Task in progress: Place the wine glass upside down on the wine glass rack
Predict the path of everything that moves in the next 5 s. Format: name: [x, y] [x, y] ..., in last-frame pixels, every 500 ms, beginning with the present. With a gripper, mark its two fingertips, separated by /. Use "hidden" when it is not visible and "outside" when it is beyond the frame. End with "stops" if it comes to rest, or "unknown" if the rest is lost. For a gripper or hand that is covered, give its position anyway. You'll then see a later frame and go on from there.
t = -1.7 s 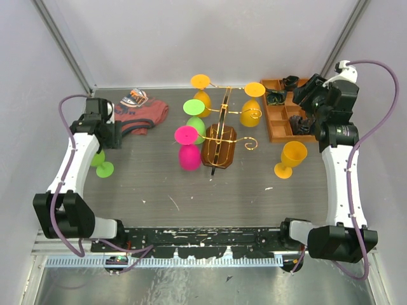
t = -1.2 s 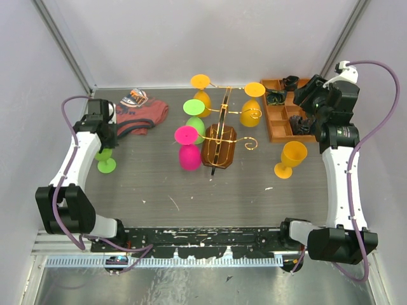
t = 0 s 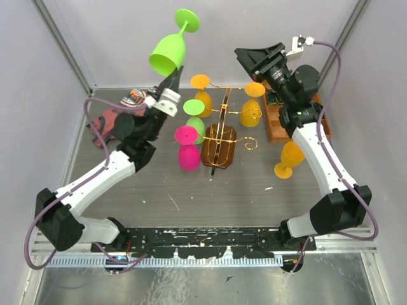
green wine glass: [173, 44] [177, 43] [181, 46] [186, 48] [188, 50] [192, 52] [196, 51] [221, 52] [255, 88] [267, 123] [267, 130]
robot's left gripper: [182, 65]/[182, 65] [189, 64]/[189, 64] [192, 66]/[192, 66] [197, 68]/[197, 68] [199, 69]/[199, 69] [202, 72]/[202, 72] [200, 72]/[210, 76] [188, 81]/[209, 93] [153, 65]/[177, 70] [148, 64]/[172, 68] [149, 65]/[173, 70]
robot's right gripper: [236, 50]/[238, 56] [211, 49]/[210, 54] [201, 37]/[198, 40] [197, 36]/[194, 39] [195, 37]/[193, 39] [195, 36]/[193, 37] [202, 32]/[201, 32] [226, 28]/[226, 28] [271, 64]/[272, 64] [268, 121]/[270, 121] [267, 119]/[269, 118]

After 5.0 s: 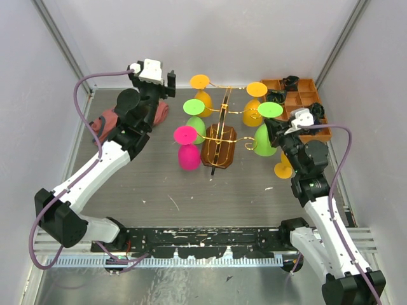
green wine glass: [267, 130] [258, 135] [253, 135] [249, 134] [252, 132] [255, 129] stops
robot's left gripper: [149, 65]/[173, 70] [149, 65]/[173, 70] [149, 67]/[173, 71] [150, 67]/[174, 72] [152, 67]/[175, 73] [152, 67]/[176, 73] [152, 67]/[176, 73] [154, 69]/[177, 75] [154, 68]/[177, 74] [155, 63]/[178, 69] [159, 64]/[182, 71]
robot's right gripper: [267, 118]/[269, 118] [258, 123]/[259, 122] [253, 124]/[254, 123] [249, 123]/[250, 122] [252, 120]/[253, 120] [256, 117]/[258, 117] [261, 118]/[262, 118] [261, 122]/[264, 121] [260, 130]/[269, 127] [275, 130]/[288, 129] [304, 129]/[321, 135]

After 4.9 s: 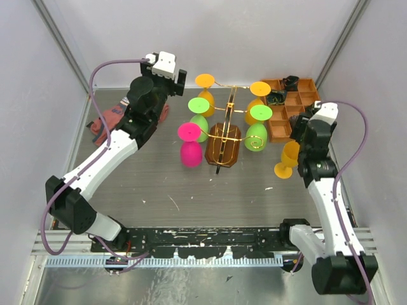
orange wine glass: [291, 159] [291, 159] [290, 159] [291, 153] [304, 121] [298, 85] [246, 60] [215, 59] [204, 64] [194, 68] [193, 68]
robot's left gripper: [159, 65]/[182, 71] [159, 65]/[182, 72] [159, 66]/[183, 74] [159, 65]/[183, 74] [164, 60]/[188, 69] [165, 54]/[188, 59] [169, 68]/[183, 57] [173, 61]/[176, 45] [182, 60]/[184, 50] [186, 55]/[187, 47] [189, 53]/[190, 46]
robot's right gripper: [301, 126]/[319, 131] [303, 144]/[317, 148] [300, 152]/[307, 155] [304, 155]/[304, 155] [323, 122]/[323, 122] [319, 80]/[319, 80] [254, 56]/[254, 56] [218, 62]/[218, 62] [209, 66]/[209, 66] [204, 70]/[204, 70] [204, 70]/[204, 70]

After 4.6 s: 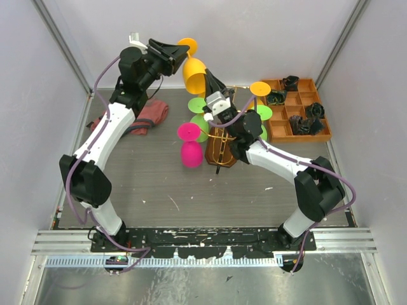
orange wine glass: [193, 69] [194, 68] [194, 68] [190, 69] [189, 64] [188, 58] [178, 83] [174, 95] [172, 98] stops
robot's left gripper: [187, 53]/[188, 47] [188, 56]/[191, 47] [185, 61]/[189, 50] [186, 58]/[189, 49] [188, 53]/[188, 50] [181, 45]/[182, 43] [162, 31]/[164, 29] [148, 50]/[154, 50] [133, 69]/[154, 66] [144, 84]/[163, 86] [152, 103]/[166, 113]
robot's right gripper: [204, 70]/[204, 70] [205, 70]/[205, 70] [205, 69]/[205, 69] [202, 70]/[203, 70] [204, 67]/[204, 67] [201, 74]/[207, 70] [211, 70]/[228, 61] [247, 53]/[266, 50] [245, 59]/[264, 56] [252, 62]/[272, 60] [256, 68]/[277, 65]

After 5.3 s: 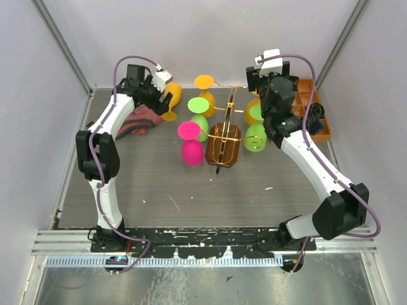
orange wine glass: [171, 100] [171, 100] [170, 100] [178, 99] [183, 97] [180, 98] [171, 98] [167, 100] [161, 93] [140, 69] [135, 63]
robot's left gripper: [155, 98]/[168, 110] [161, 109]/[171, 119] [165, 114]/[166, 115] [166, 115]/[167, 116] [172, 118]/[177, 122] [182, 107]/[188, 112] [182, 109]/[188, 114] [182, 113]/[183, 114] [177, 100]/[177, 100] [154, 56]/[154, 56] [139, 46]/[139, 46]
robot's right gripper: [256, 71]/[278, 68] [257, 72]/[279, 68] [258, 72]/[280, 68] [258, 72]/[280, 68] [258, 72]/[280, 68] [257, 72]/[278, 68] [257, 72]/[279, 68] [257, 72]/[279, 68] [256, 74]/[278, 70] [238, 80]/[259, 72] [220, 88]/[238, 75]

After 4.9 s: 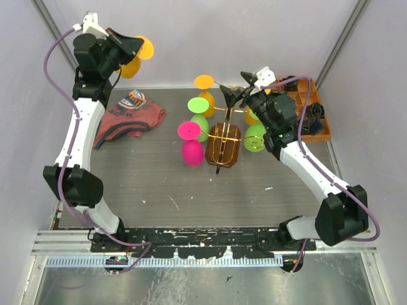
orange wine glass: [134, 58] [139, 89] [153, 86] [174, 93] [183, 96] [187, 98] [190, 96] [195, 92] [200, 88] [225, 109] [246, 139]
robot's left gripper: [142, 40]/[142, 40] [134, 63]/[134, 63] [144, 60]/[144, 60] [170, 68]/[170, 68] [182, 72]/[182, 72] [187, 73]/[187, 73] [187, 74]/[187, 74] [185, 77]/[186, 70] [181, 78]/[183, 64] [155, 72]/[159, 56] [161, 67]/[166, 53]
robot's right gripper: [222, 85]/[241, 72] [206, 87]/[220, 71] [186, 95]/[195, 78] [180, 97]/[189, 81] [180, 97]/[189, 83] [182, 94]/[187, 86] [184, 90]/[185, 90] [185, 89]/[186, 88] [194, 78]/[195, 77] [234, 87]/[235, 86] [244, 130]/[245, 129]

